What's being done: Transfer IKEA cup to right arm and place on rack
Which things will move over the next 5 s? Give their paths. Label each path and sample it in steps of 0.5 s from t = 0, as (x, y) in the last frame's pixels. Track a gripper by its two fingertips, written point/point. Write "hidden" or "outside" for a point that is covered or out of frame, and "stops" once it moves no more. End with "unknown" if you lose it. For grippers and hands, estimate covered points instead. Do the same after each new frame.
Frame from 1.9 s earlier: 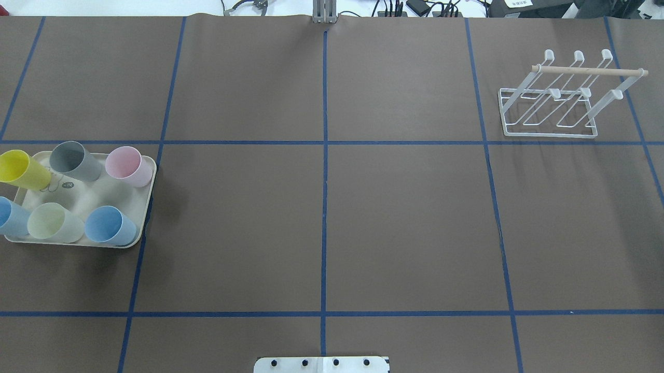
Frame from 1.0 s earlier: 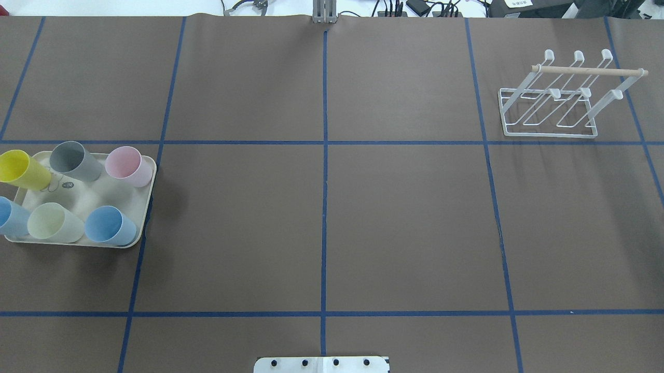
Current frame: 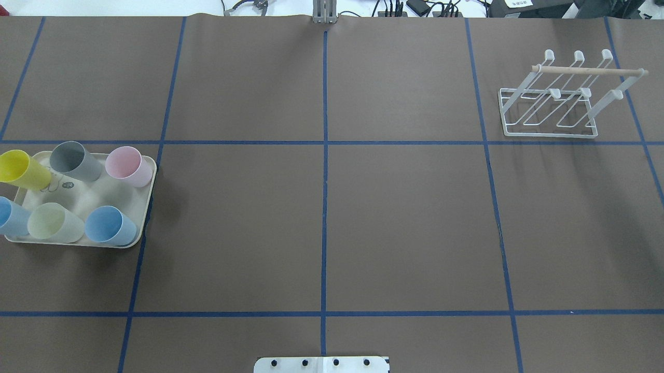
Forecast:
yellow cup: (24, 170) (24, 170) (26, 171) (28, 171) (28, 175) (12, 155) hidden hidden (47, 52) (120, 49) (169, 32)
robot's left gripper: outside outside outside/(2, 162) outside/(19, 172) (9, 172)/(15, 173) outside outside outside (20, 60)/(21, 59) (114, 64)/(114, 63) (198, 56)/(198, 55)
robot's right gripper: outside (663, 74)/outside (657, 60)/outside (653, 53)/outside (651, 52)/outside (647, 45)/outside (626, 38)/outside (525, 36)/(568, 44) (432, 44)/(474, 61) (383, 48)/(421, 72) (351, 39)/(383, 73)

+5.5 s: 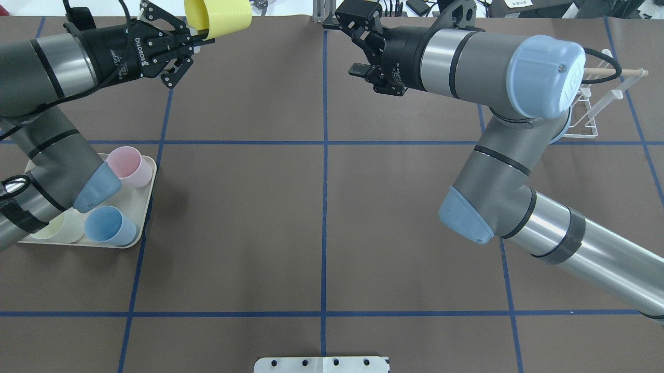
yellow cup: (219, 13) (246, 10) (274, 14) (296, 24) (316, 35) (324, 43) (326, 47) (322, 50) (328, 35) (376, 6) (468, 12)
robot's left gripper: (215, 35)/(214, 34) (249, 33)/(249, 32) (275, 33)/(275, 32) (294, 47)/(294, 46) (314, 62)/(314, 61) (324, 71)/(324, 70) (327, 73)/(326, 72) (332, 93)/(321, 60) (329, 105)/(309, 49) (325, 99)/(305, 43) (311, 78)/(292, 22)
robot's right gripper: (328, 24)/(351, 67) (322, 9)/(339, 57) (324, 1)/(337, 51) (324, 2)/(337, 52) (324, 2)/(337, 52) (323, 4)/(336, 54) (323, 6)/(336, 53) (320, 12)/(330, 46) (324, 0)/(334, 36) outside outside

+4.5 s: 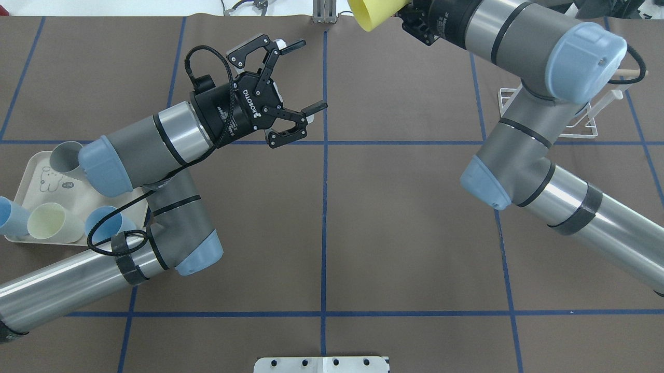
yellow cup: (378, 5) (470, 12) (563, 18) (638, 42) (659, 62) (656, 77) (649, 78) (642, 76) (637, 75) (634, 75) (642, 75)
robot's left gripper: (325, 99)/(305, 43) (311, 78)/(292, 22) (310, 79)/(299, 26) (305, 81)/(298, 30) (271, 95)/(280, 54) (176, 83)/(193, 51) (112, 79)/(131, 58) (107, 81)/(127, 61) stops
robot's right gripper: outside outside outside/(573, 4) (640, 10)/outside outside (656, 50)/outside (633, 54)/outside (621, 57)/(654, 52) (616, 58)/(648, 53) (611, 58)/(642, 52) (622, 59)/(654, 54)

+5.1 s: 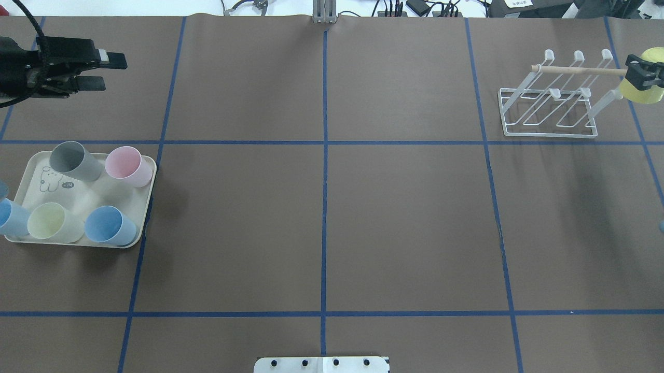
yellow cup: (646, 76) (652, 80) (647, 84) (643, 89) (641, 87) (640, 85) (635, 82) (630, 85) (620, 94) (610, 104) (607, 105)
robot's left gripper: (106, 83)/(125, 63) (103, 85)/(123, 66) (102, 88)/(122, 68) (101, 89)/(121, 69) (101, 89)/(121, 70) (100, 89)/(120, 70) (99, 90)/(119, 71) (99, 90)/(119, 71) (99, 90)/(119, 71) (99, 90)/(119, 71) (71, 83)/(92, 67)
robot's right gripper: (628, 59)/(661, 54) (647, 58)/outside (635, 66)/outside (631, 71)/(663, 68) (628, 69)/(660, 66) (627, 67)/(659, 63) (622, 63)/(653, 60) (616, 63)/(647, 60) (615, 65)/(647, 61) (613, 68)/(657, 64) (609, 65)/(652, 60)

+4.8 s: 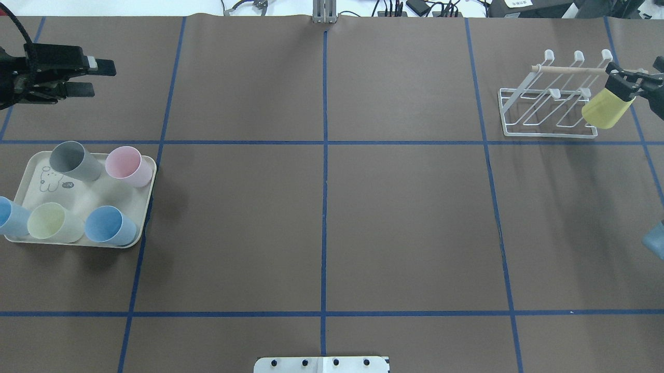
grey cup: (76, 162) (76, 162) (76, 162) (76, 162) (76, 162) (76, 162) (76, 162) (76, 162) (74, 165) (52, 146) (25, 106)
robot's left gripper: (92, 88)/(111, 69) (37, 78)/(64, 70) (5, 96)/(43, 102) (0, 120)/(39, 129) (28, 133)/(65, 143) (41, 146)/(75, 157) (47, 153)/(71, 160) (48, 154)/(70, 161) (50, 158)/(68, 163) (49, 154)/(50, 154) outside
robot's right gripper: (610, 66)/(654, 60) (601, 63)/(643, 59) (561, 56)/(598, 59) (507, 41)/(542, 50) (461, 39)/(495, 53) (446, 40)/(480, 54) stops

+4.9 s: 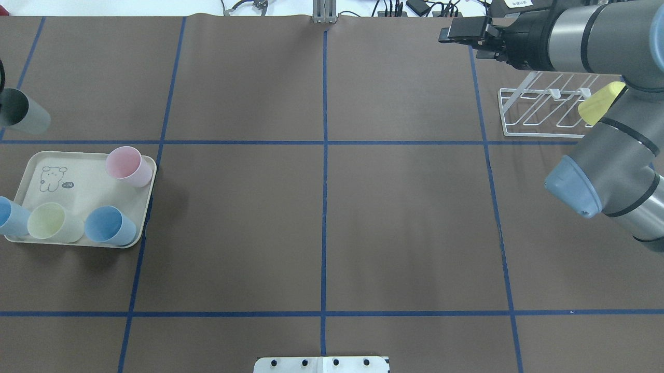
grey cup: (22, 111) (58, 66) (99, 30) (157, 21) (208, 5) (235, 9) (273, 22) (301, 33) (314, 38) (325, 42) (326, 43)
robot's left gripper: outside (17, 52)/(18, 51) (82, 43)/(83, 42) (147, 41)/(147, 40) (202, 23)/(202, 21) (229, 29)/(228, 27) (274, 55)/(273, 52) (300, 64)/(299, 62) (316, 67)/(315, 65) (329, 72)/(328, 70) (330, 72)/(329, 70)
robot's right gripper: (442, 38)/(476, 52) (427, 30)/(459, 52) (393, 19)/(422, 51) (348, 10)/(371, 53) outside/(354, 45) outside/(348, 42) outside/(345, 48) outside/(342, 50) outside/(341, 49) stops

